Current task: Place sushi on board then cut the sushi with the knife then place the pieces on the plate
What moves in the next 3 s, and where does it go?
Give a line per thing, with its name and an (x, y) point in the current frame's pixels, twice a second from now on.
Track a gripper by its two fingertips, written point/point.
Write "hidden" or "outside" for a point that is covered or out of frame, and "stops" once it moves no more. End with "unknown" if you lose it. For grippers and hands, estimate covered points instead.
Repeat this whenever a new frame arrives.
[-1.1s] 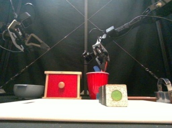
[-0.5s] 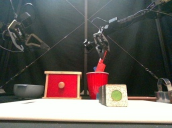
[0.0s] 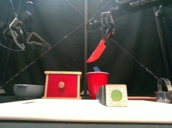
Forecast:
red plastic knife: (99, 50) (93, 35) (98, 39) (100, 49) (99, 55) (99, 58) (99, 59)
left gripper: (51, 47)/(49, 49) (53, 40)/(52, 42) (56, 30)/(55, 32) (57, 30)/(60, 40) (67, 43)/(70, 55) (78, 54)/(76, 63) (84, 61)/(79, 67)
right gripper: (104, 40)/(106, 39) (105, 26)/(107, 26) (116, 32)/(117, 33) (121, 41)/(122, 42) (119, 47)/(121, 48) (119, 49)/(121, 50) (120, 50)/(121, 51)

